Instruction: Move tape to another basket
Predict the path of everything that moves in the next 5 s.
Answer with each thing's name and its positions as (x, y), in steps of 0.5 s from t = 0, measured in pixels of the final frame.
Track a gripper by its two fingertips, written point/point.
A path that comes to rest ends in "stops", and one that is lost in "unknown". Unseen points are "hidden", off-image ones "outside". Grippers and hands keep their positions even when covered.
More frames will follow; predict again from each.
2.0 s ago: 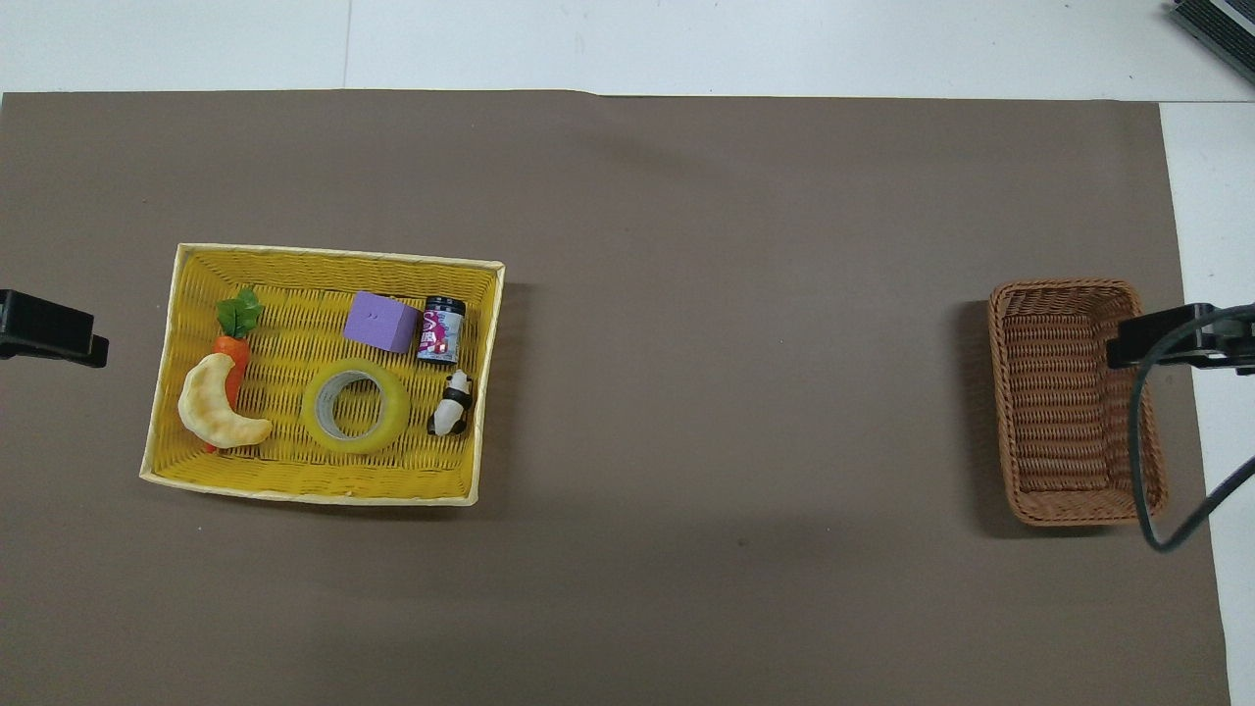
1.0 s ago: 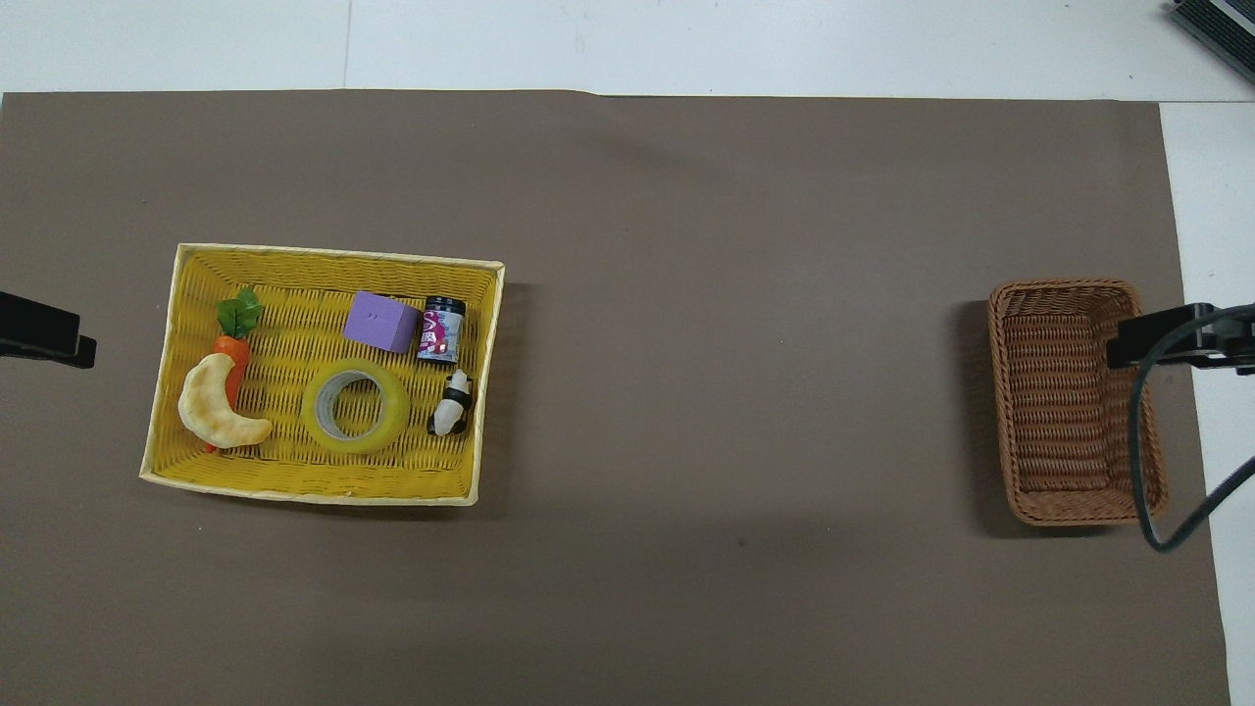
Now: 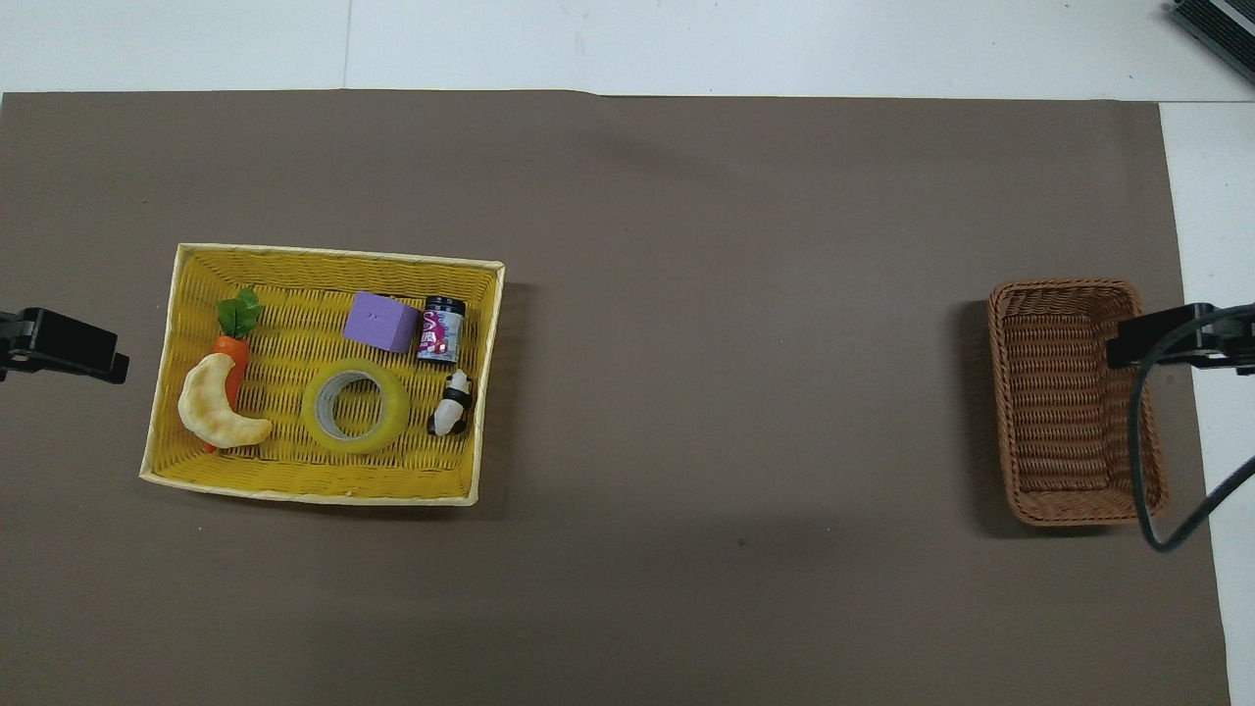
yellow tape roll: (355, 406) (355, 406) (355, 406) (355, 406) (355, 406) (355, 401) (338, 369) (354, 332) (469, 350) (615, 377) (715, 394)
robot's left gripper: (113, 367)/outside (185, 380)/(94, 362) (253, 382)/(177, 367) (292, 387)/(231, 380) (341, 393)/(297, 393) (330, 400)/(313, 401) (310, 370)/(293, 371) (324, 341)/(306, 347) (439, 360)/(420, 366) (586, 388)/(567, 394) (681, 402)/(663, 409)
robot's right gripper: (1238, 363)/(1118, 357) (1238, 363)/(1118, 357) (1238, 363)/(1118, 357) (1238, 363)/(1118, 357) (1238, 363)/(1118, 357) (1238, 363)/(1118, 357) (1238, 363)/(1118, 357) (1238, 363)/(1118, 357) (1239, 363)/(1118, 357) (1134, 368)/(1033, 371) (940, 412)/(871, 399)

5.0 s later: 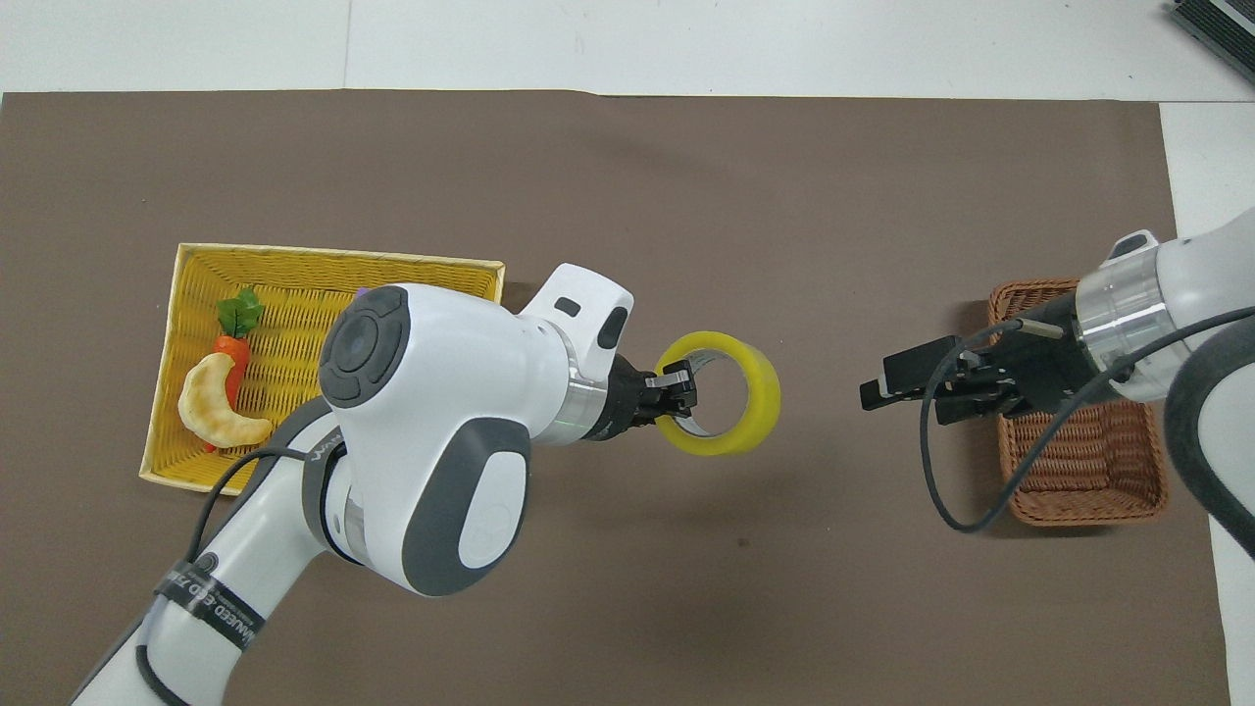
yellow tape roll: (716, 394) (772, 411) (803, 418) (851, 388) (992, 386) (1086, 399) (1085, 407) (1077, 418) (1084, 416) stops
robot's left gripper: (681, 403)/(663, 410) (742, 419)/(723, 425) (772, 426)/(753, 432) (806, 399)/(753, 421) (803, 369)/(730, 414) (643, 323)/(579, 369) (448, 278)/(387, 315) (295, 290)/(213, 305) (176, 296)/(76, 294) (171, 299)/(69, 297) (153, 304)/(48, 302)
robot's right gripper: (939, 413)/(870, 399) (860, 433)/(799, 411) (838, 434)/(802, 420) (866, 410)/(856, 405) (1011, 396)/(1011, 396) (1103, 401)/(1103, 401) (1099, 410)/(1097, 410) (1109, 418)/(1077, 421) (1135, 406)/(1078, 410) (1140, 377)/(1084, 394) (1133, 365)/(1081, 398)

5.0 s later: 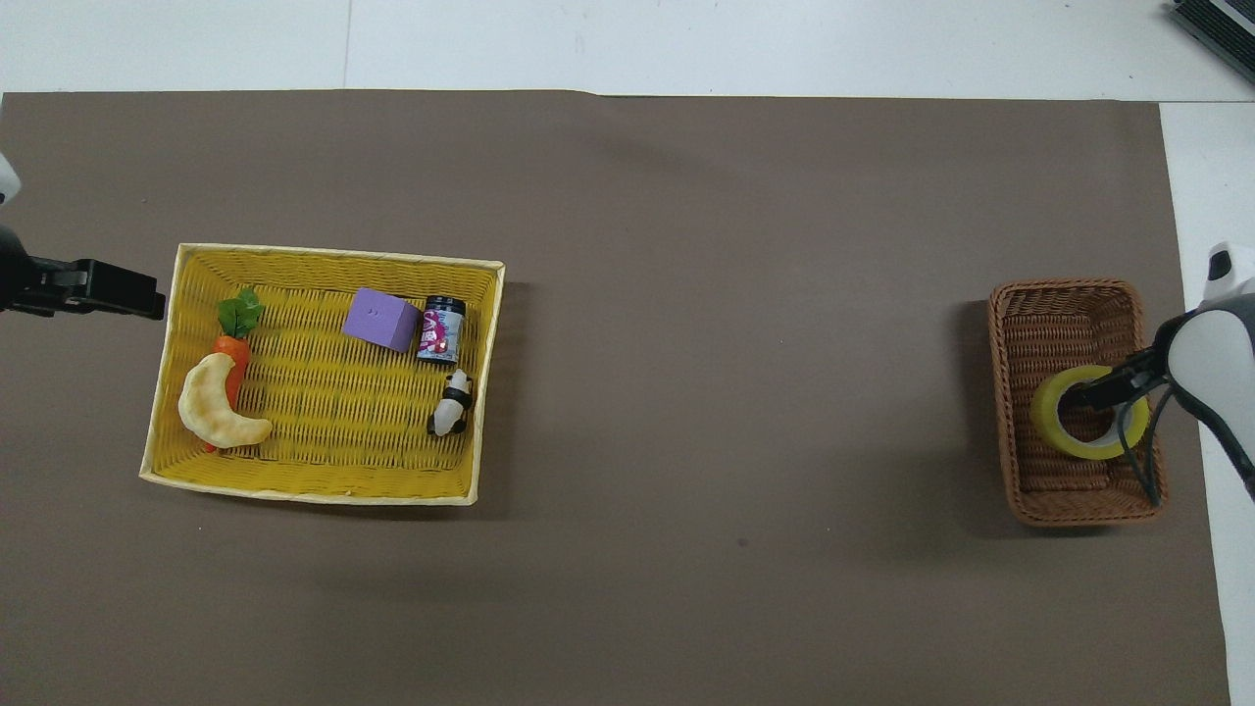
robot's left gripper: (152, 305)/(48, 302) (125, 307)/(16, 305) (110, 308)/(0, 306) stops
robot's right gripper: (1133, 365)/(1081, 398) (1137, 345)/(1079, 378) (1067, 331)/(994, 347) (981, 357)/(900, 359) (993, 336)/(903, 325) (1198, 338)/(1083, 310) outside/(1179, 338) (1246, 416)/(1121, 397) outside/(1148, 406) outside/(1160, 385) outside/(1160, 369)

